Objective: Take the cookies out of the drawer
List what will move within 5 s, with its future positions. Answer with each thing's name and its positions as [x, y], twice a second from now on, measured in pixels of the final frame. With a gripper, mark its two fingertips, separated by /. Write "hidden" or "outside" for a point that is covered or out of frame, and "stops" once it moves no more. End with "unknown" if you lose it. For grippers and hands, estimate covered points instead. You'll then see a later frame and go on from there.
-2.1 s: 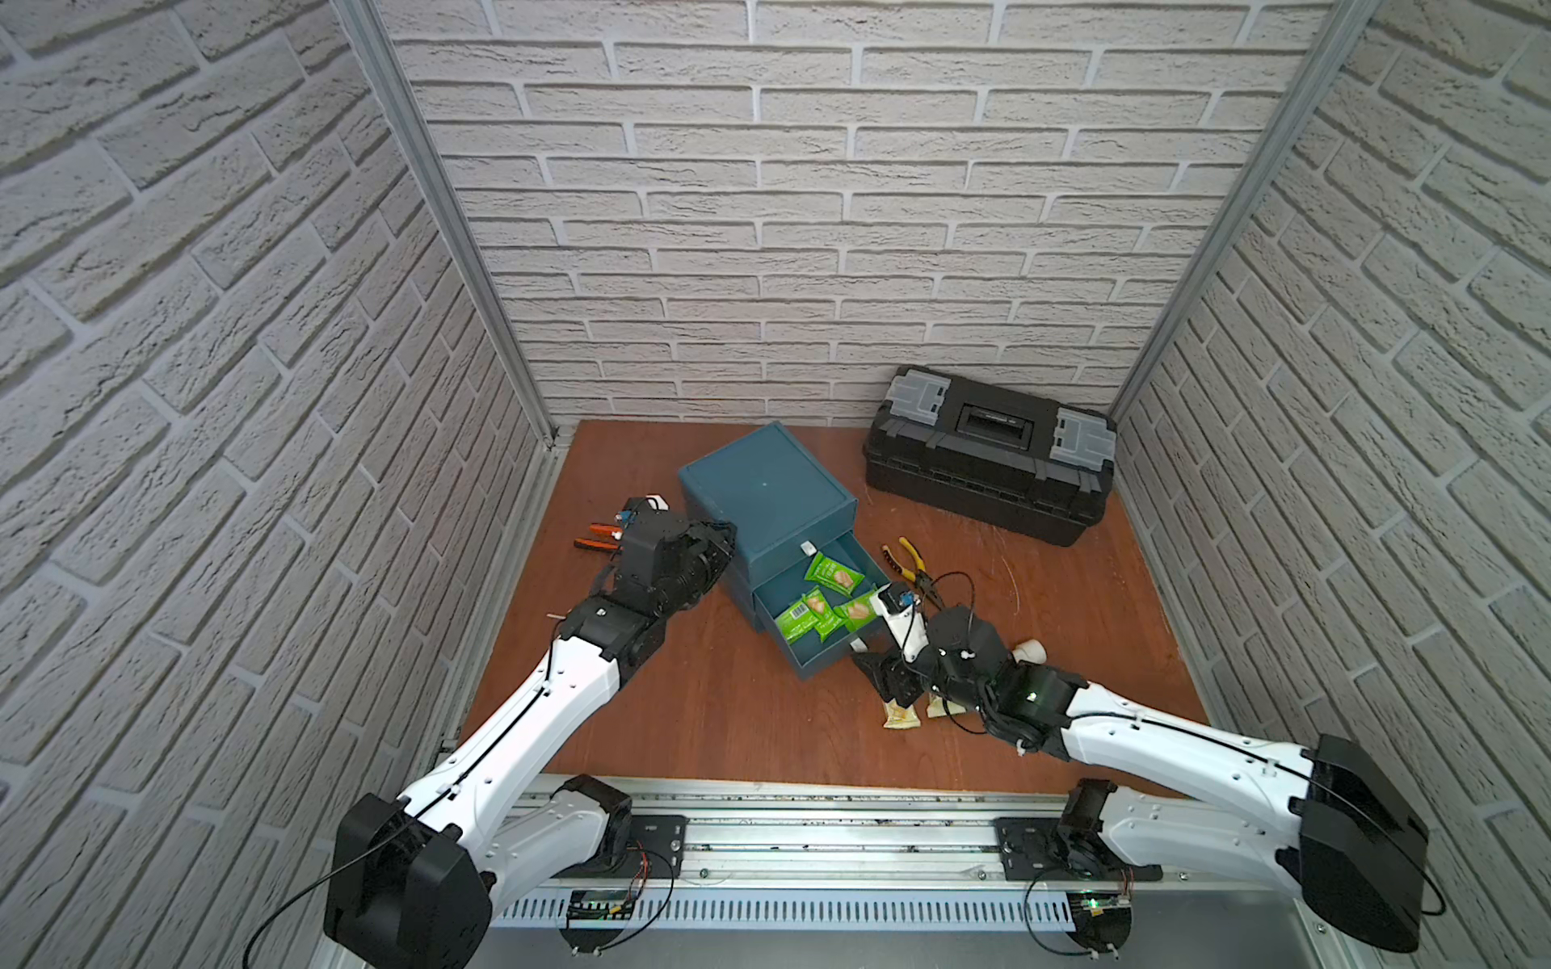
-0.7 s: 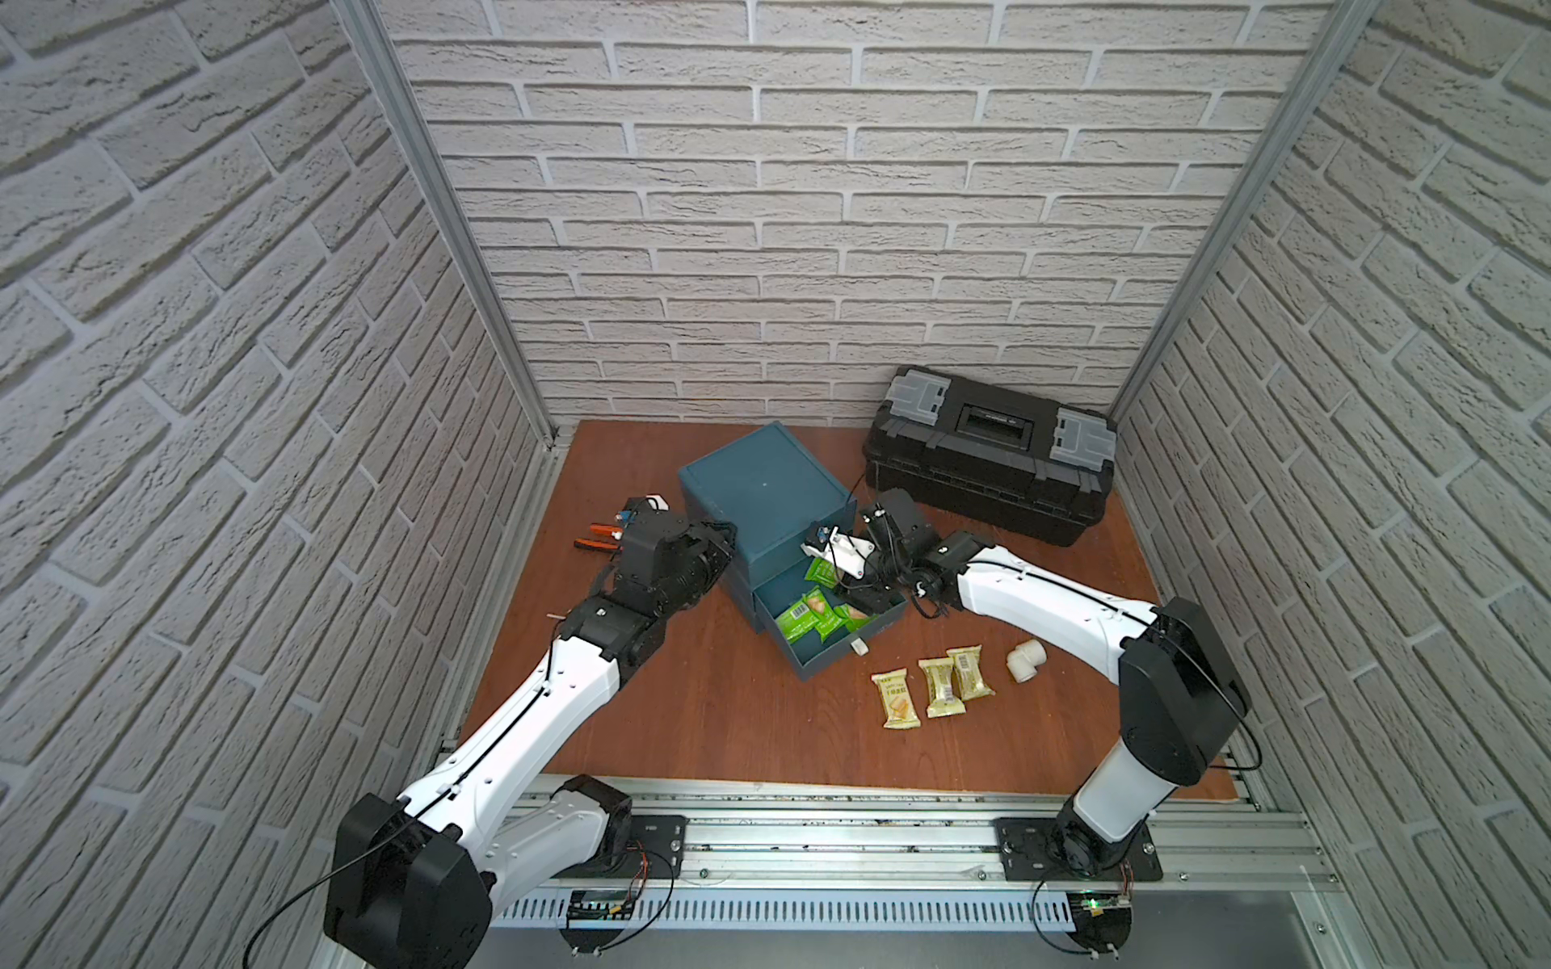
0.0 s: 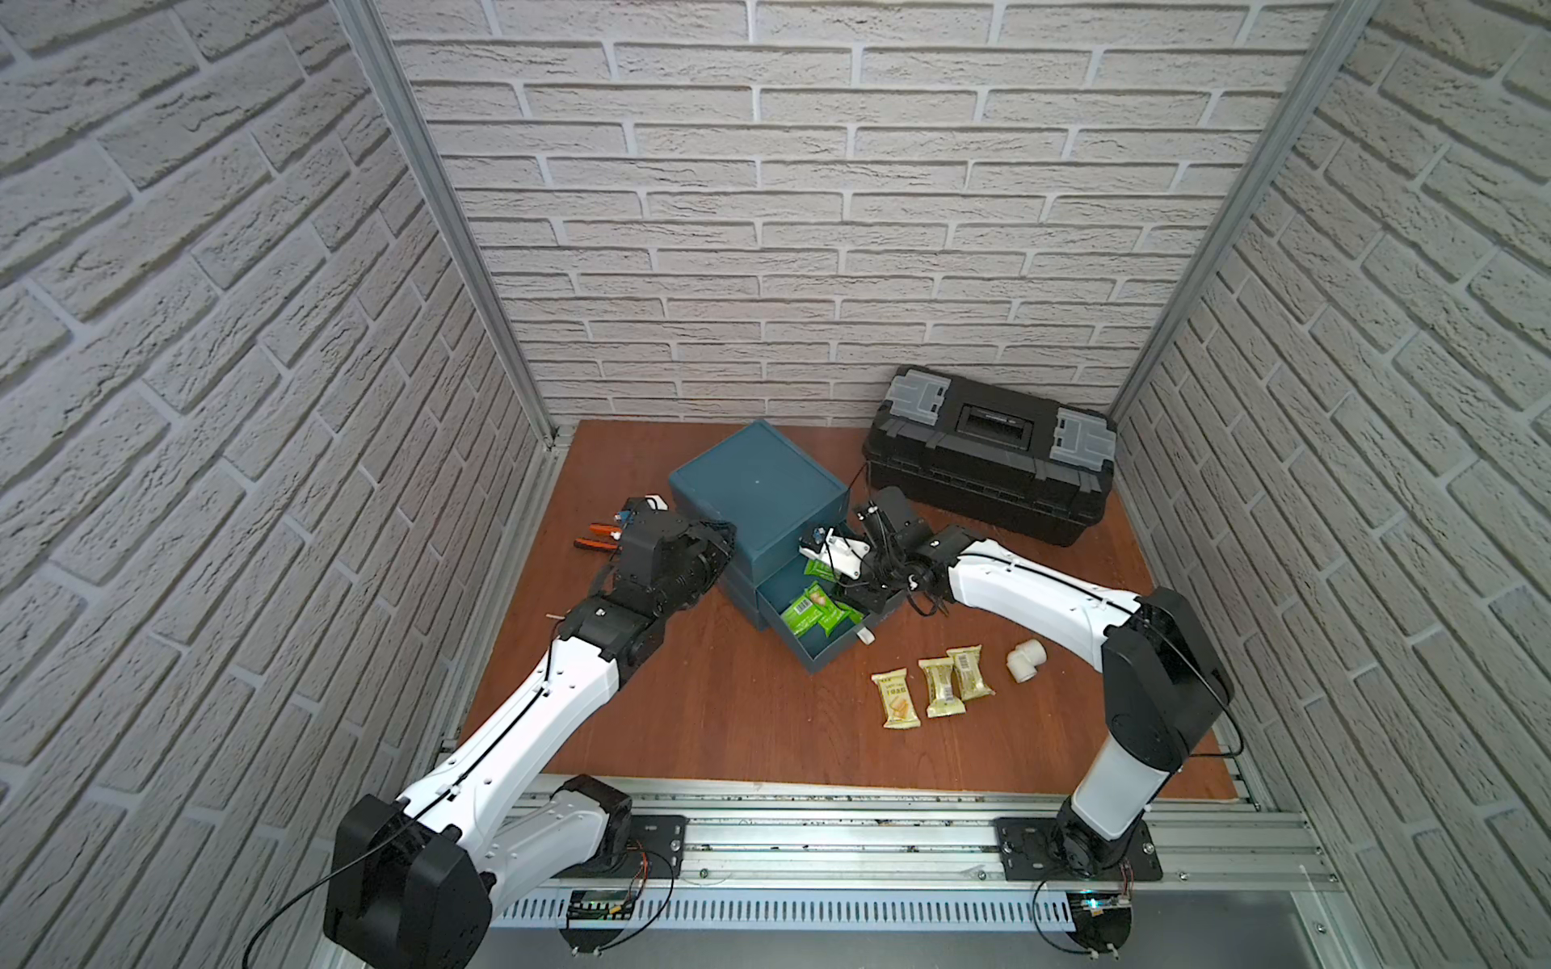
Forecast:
green cookie packet: [802, 613] [802, 613] [802, 613] [802, 613] [802, 613] [803, 613] [808, 615] [829, 630] [823, 628] stops
robot's right gripper: [832, 596]/[844, 565] [831, 580]/[846, 555] [878, 578]/[908, 576] [874, 590]/[902, 601] [873, 603]/[890, 613] [877, 612]/[884, 616] [884, 613]/[887, 616] [905, 621]/[907, 622] [899, 623]/[901, 624] [885, 619]/[894, 625] [884, 581]/[919, 595]

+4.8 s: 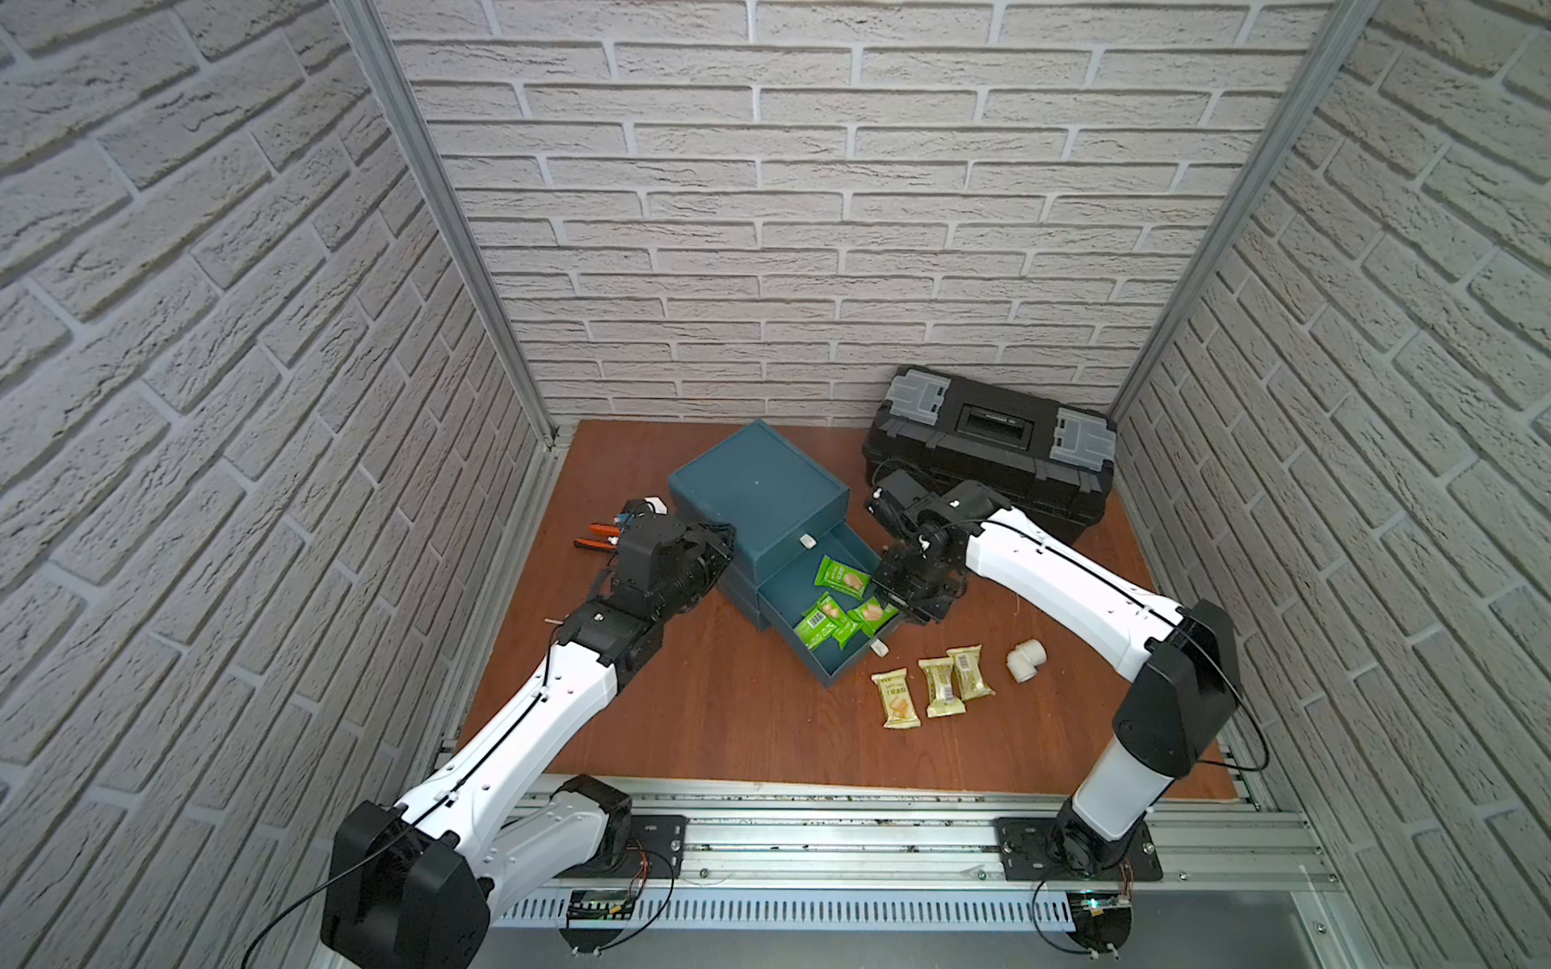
robot's right gripper: [885, 605]/[905, 618] [865, 568]/[895, 553] [841, 599]/[848, 564] [842, 595]/[848, 562] [839, 592]/[844, 562] [840, 605]/[842, 580] [840, 603]/[841, 585] [841, 601]/[844, 578] [844, 609]/[858, 571] [840, 607]/[853, 572] [835, 605]/[846, 577]

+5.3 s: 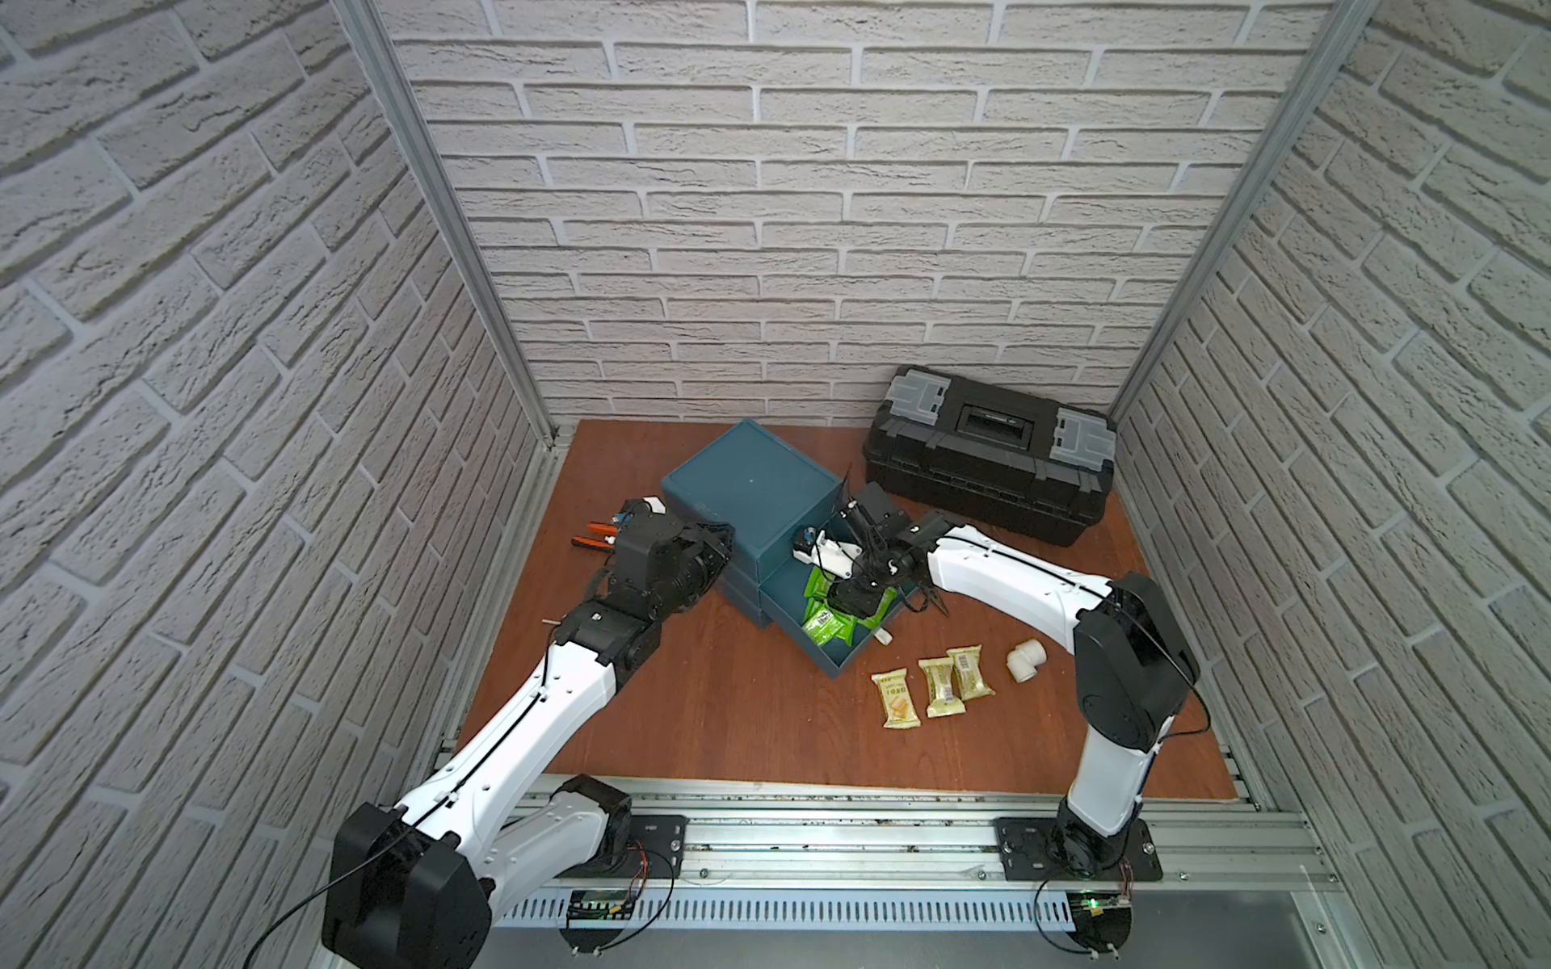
green cookie packet: [824, 586] [822, 586] [822, 586] [826, 569] [865, 552] [977, 598] [984, 610] stops
robot's right gripper: [831, 605]/[843, 578] [830, 605]/[843, 580] [831, 600]/[841, 582] [836, 584]/[846, 569] [874, 574]/[889, 561] [965, 616]/[986, 613] [973, 616]/[992, 614] [962, 623]/[998, 618] [926, 565]/[965, 553] [834, 603]/[864, 589] [809, 612]/[837, 600]

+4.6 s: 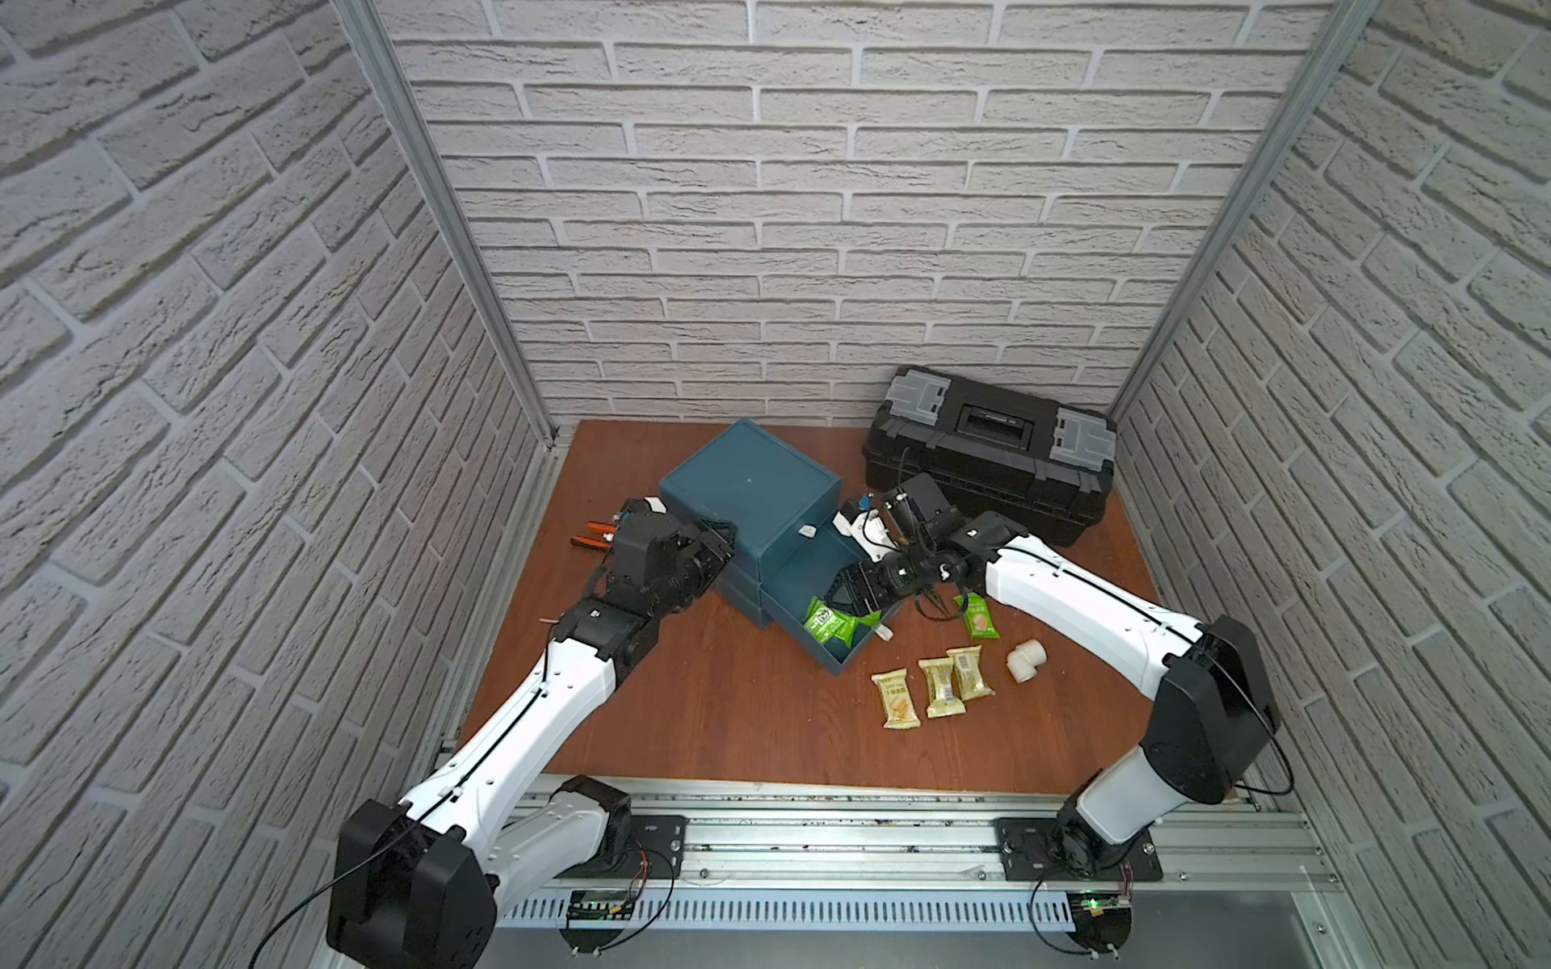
green cookie packet: [822, 623] [822, 624] [822, 625] [822, 625] [822, 625] [829, 608] [943, 577] [962, 630] [931, 625] stops
robot's right gripper: [826, 602]/[856, 589] [808, 613]/[835, 602] [806, 624]/[825, 614] [809, 623]/[821, 617] [814, 624]/[821, 620] [830, 593]/[836, 590] [946, 567]/[953, 567] [966, 619]/[972, 624] [929, 613]/[937, 619] [939, 606]/[965, 619] [907, 569]/[937, 557]

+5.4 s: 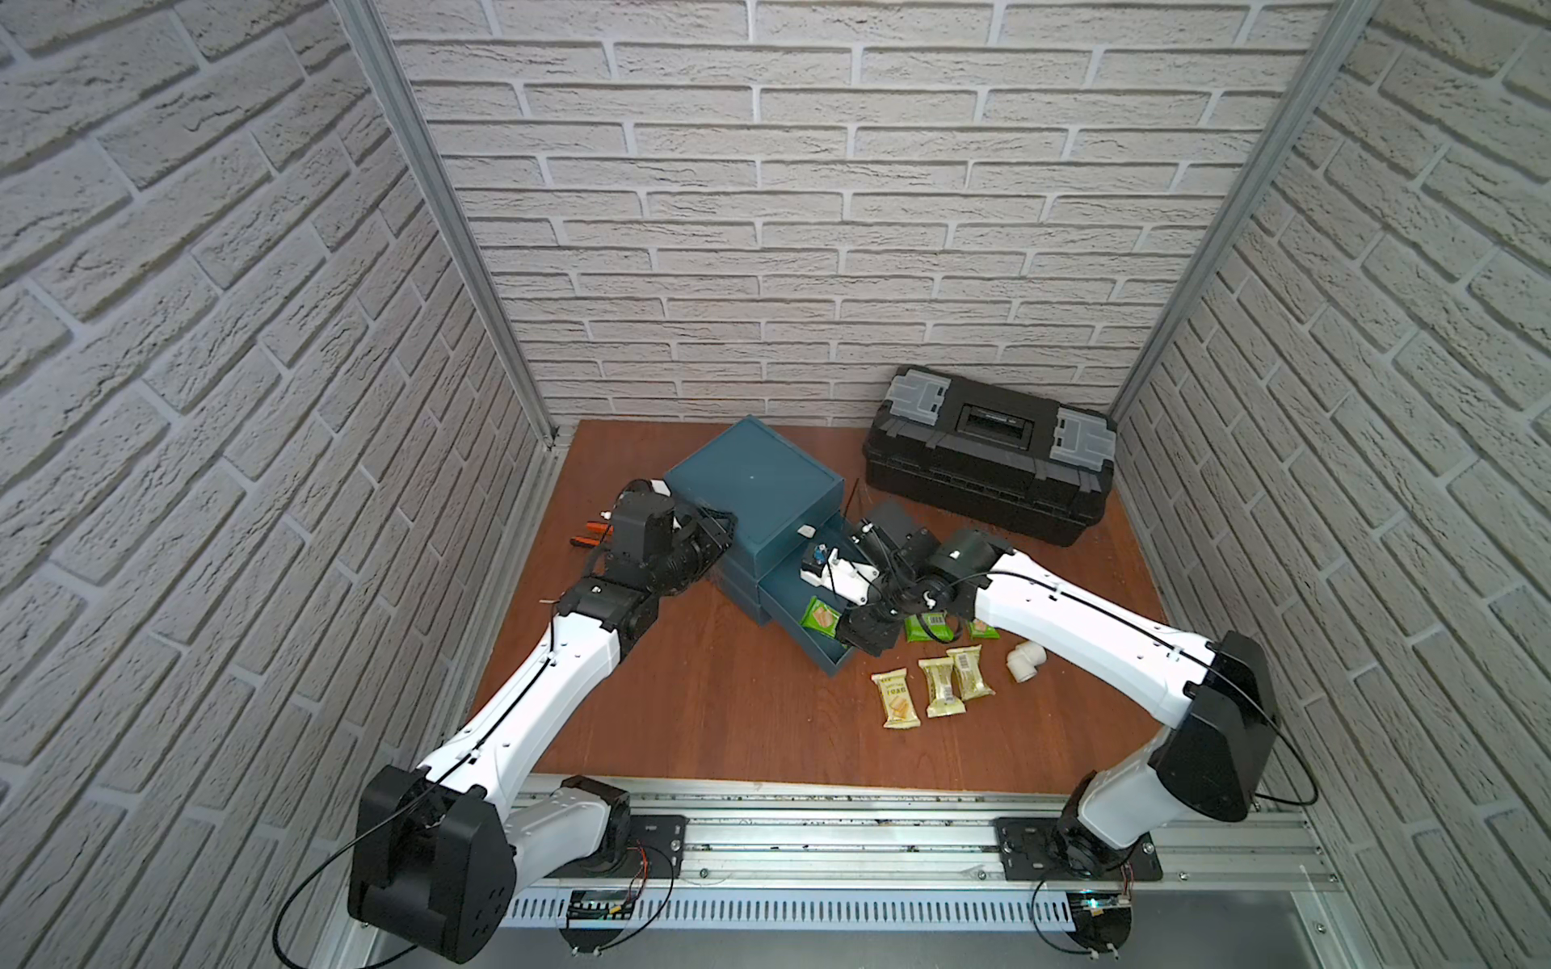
green cookie packet: [829, 623] [829, 623] [829, 623] hidden hidden hidden hidden [838, 584] [910, 591] [1008, 616] [1009, 611]
robot's right gripper: [841, 636]/[859, 598] [824, 636]/[839, 597] [820, 636]/[836, 598] [829, 622]/[847, 588] [828, 628]/[855, 598] [825, 626]/[847, 604] [827, 624]/[841, 609] [833, 601]/[848, 587] [910, 593]/[928, 586] [996, 611]/[1016, 609] [994, 606]/[1012, 605]

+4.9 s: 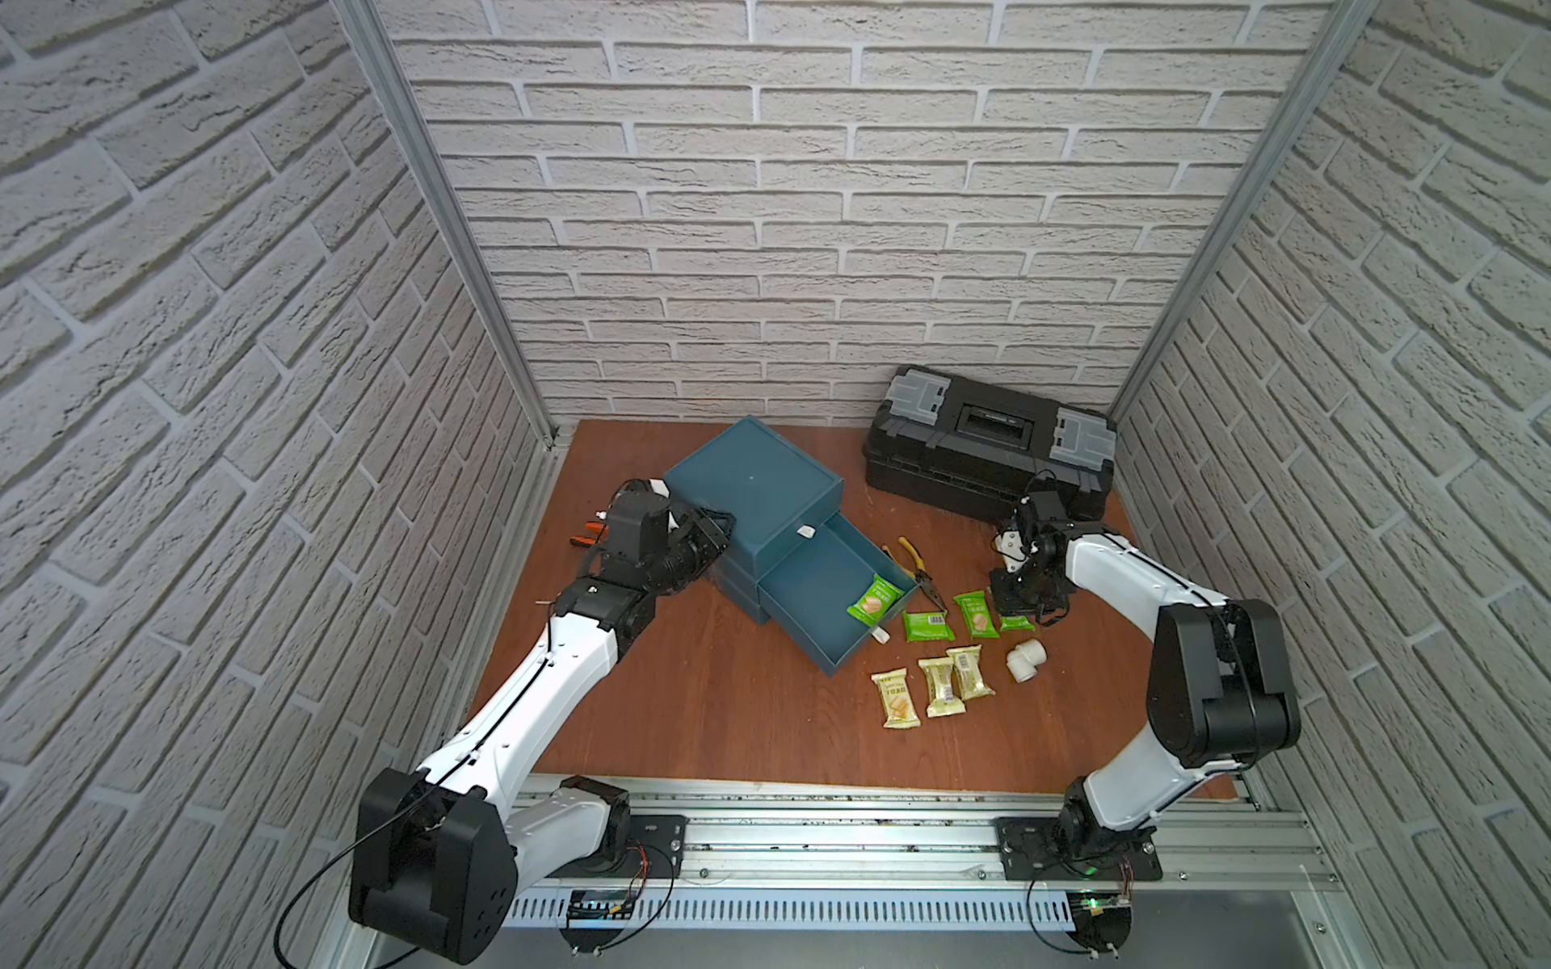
robot's left gripper: [716, 537]/[732, 519] [716, 537]/[732, 519] [716, 537]/[732, 519] [716, 537]/[732, 519] [694, 525]/[732, 504] [784, 514]/[829, 524] [829, 560]/[863, 577] [829, 563]/[862, 579] [832, 569]/[866, 584] [844, 577]/[878, 593] [859, 589]/[891, 606]
robot's right gripper: [997, 609]/[1016, 608] [986, 610]/[1012, 608] [993, 576]/[1028, 571] [908, 584]/[924, 551] [890, 575]/[913, 551] [928, 633]/[955, 630] [895, 654]/[916, 659] [874, 642]/[888, 645] stops

